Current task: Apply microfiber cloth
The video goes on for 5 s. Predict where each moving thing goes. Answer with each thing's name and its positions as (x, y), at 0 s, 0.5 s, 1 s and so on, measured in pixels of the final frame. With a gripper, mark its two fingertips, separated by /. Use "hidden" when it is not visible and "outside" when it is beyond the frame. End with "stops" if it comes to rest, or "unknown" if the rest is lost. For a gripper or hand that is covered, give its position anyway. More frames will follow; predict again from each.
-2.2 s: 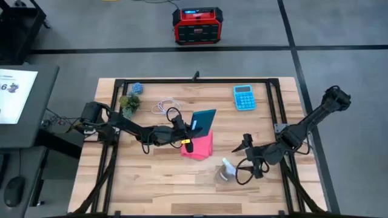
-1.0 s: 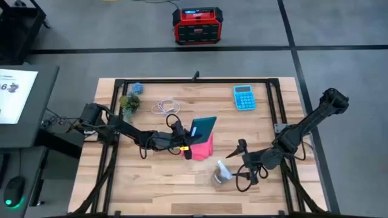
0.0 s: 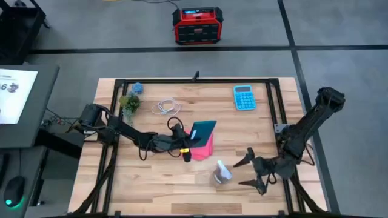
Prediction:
teal flat case: (202, 134) (202, 134) (202, 134) (202, 134) (201, 133) (200, 132) (199, 132) (199, 132) (198, 131) (196, 128) (197, 126)
clear spray bottle: (221, 174) (221, 174) (220, 173) (219, 172) (216, 167) (215, 164) stops
left gripper: (201, 140)/(199, 138) (201, 140)/(199, 138) (201, 140)/(199, 138) (201, 140)/(199, 138) (201, 139)/(198, 137) (200, 138)/(197, 136) (199, 137)/(197, 135) (199, 137)/(196, 135) (198, 137)/(196, 135) (197, 133)/(195, 132) (198, 132)/(195, 130)
right gripper: (233, 167)/(238, 183) (227, 160)/(232, 176) (223, 159)/(228, 176) (220, 159)/(224, 177) (218, 155)/(220, 173) (217, 152)/(218, 170) (216, 151)/(217, 169) (215, 151)/(217, 169) (214, 151)/(217, 169) (214, 152)/(217, 170) (215, 157)/(217, 170)

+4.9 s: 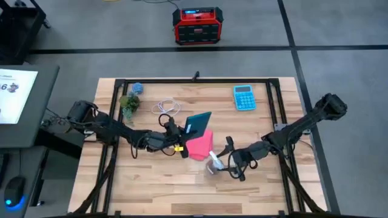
clear spray bottle: (213, 164) (213, 164) (211, 163) (210, 162) (209, 160) (209, 160) (209, 160) (208, 154) (208, 156) (208, 156) (229, 158)
left gripper: (198, 131)/(195, 130) (198, 132)/(195, 130) (198, 133)/(195, 131) (198, 133)/(196, 131) (198, 134)/(195, 132) (195, 134)/(193, 132) (192, 134)/(190, 131) stops
right gripper: (215, 157)/(217, 170) (215, 157)/(218, 170) (212, 154)/(214, 169) (209, 151)/(210, 169) (206, 149)/(207, 168) (208, 152)/(211, 167) (210, 154)/(214, 165) (213, 146)/(213, 162) (212, 144)/(210, 160) (207, 143)/(204, 154) (227, 147)/(226, 153)

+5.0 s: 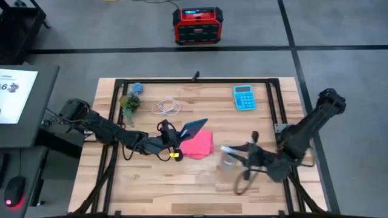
teal flat case: (192, 130) (193, 132) (196, 135) (197, 136) (197, 135) (196, 134) (196, 134) (196, 134) (196, 135) (199, 136) (201, 133)
clear spray bottle: (229, 158) (256, 180) (260, 183) (261, 185) (263, 188) stops
left gripper: (190, 135)/(188, 133) (192, 137)/(189, 135) (195, 141)/(192, 138) (195, 141)/(192, 139) (194, 140)/(192, 138) (193, 139)/(190, 137) (193, 139)/(190, 136) (193, 139)/(190, 136) (193, 140)/(190, 137) (196, 140)/(194, 137) (198, 137)/(196, 135)
right gripper: (227, 147)/(226, 153) (255, 168)/(255, 174) (258, 171)/(259, 179) (253, 160)/(254, 173) (232, 143)/(231, 155) (224, 148)/(224, 158) (218, 153)/(218, 161) (219, 154)/(218, 162) (218, 150)/(217, 159) (217, 156)/(217, 165) (217, 156)/(217, 166)

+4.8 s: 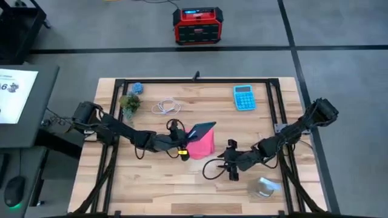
teal flat case: (201, 133) (201, 133) (202, 136) (203, 139) (202, 140) (202, 141) (202, 141) (202, 142) (203, 143) (202, 141) (194, 133)
left gripper: (198, 137)/(195, 134) (199, 137)/(196, 135) (199, 141)/(197, 138) (200, 144)/(198, 142) (200, 145)/(198, 143) (201, 146)/(199, 143) (201, 146)/(199, 143) (200, 147)/(198, 142) (198, 151)/(196, 142) (198, 148)/(196, 144) (190, 142)/(188, 140)
right gripper: (217, 157)/(217, 166) (217, 156)/(217, 165) (217, 145)/(216, 155) (216, 135)/(215, 144) (214, 135)/(213, 142) (212, 136)/(212, 140) (211, 135)/(210, 141) (210, 136)/(209, 141) (210, 138)/(210, 141) (210, 137)/(209, 139) (212, 132)/(211, 141)

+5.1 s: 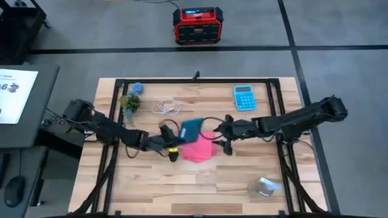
teal flat case: (191, 131) (180, 126) (179, 126) (185, 129) (190, 132) (193, 133) (195, 134) (197, 135) (198, 136) stops
pink microfiber cloth: (199, 147) (198, 147) (200, 143) (204, 136) (208, 128) (204, 128) (201, 128) (199, 129) (199, 133) (199, 130) (206, 139)
left gripper: (187, 140)/(185, 138) (177, 138)/(175, 135) (177, 139)/(175, 137) (183, 142)/(181, 140) (189, 145)/(187, 144) (193, 146)/(191, 144) (197, 146)/(195, 144) (199, 147)/(198, 144) stops
right gripper: (212, 131)/(212, 142) (196, 136)/(197, 149) (193, 136)/(195, 147) (199, 132)/(199, 139) (206, 128)/(204, 131) (202, 128)/(202, 131) (199, 128)/(199, 131) (197, 130)/(197, 132) (197, 133)/(196, 136) (195, 130)/(195, 132) (203, 139)/(203, 142)

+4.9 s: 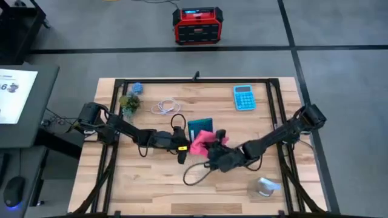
teal flat case: (201, 136) (200, 136) (202, 136) (202, 136) (202, 134) (202, 133) (199, 124) (198, 128) (202, 138) (204, 139) (205, 141)
pink microfiber cloth: (206, 143) (207, 125) (209, 143) (205, 131) (207, 133) (210, 141) (203, 146) (210, 141) (209, 134) (209, 140) (210, 145)
left gripper: (201, 147)/(199, 144) (201, 147)/(199, 145) (202, 146)/(200, 143) (201, 146)/(200, 144) (201, 145)/(199, 143) (201, 144)/(199, 141) (197, 137)/(195, 135) (197, 142)/(195, 140) (202, 148)/(200, 146) stops
right gripper: (203, 143)/(202, 145) (205, 126)/(203, 128) (205, 144)/(204, 146) (202, 131)/(201, 133) (204, 133)/(203, 136) (207, 141)/(206, 144) (203, 145)/(202, 148) (211, 140)/(209, 143) (208, 134)/(206, 136) (209, 139)/(207, 142) (209, 145)/(208, 147)

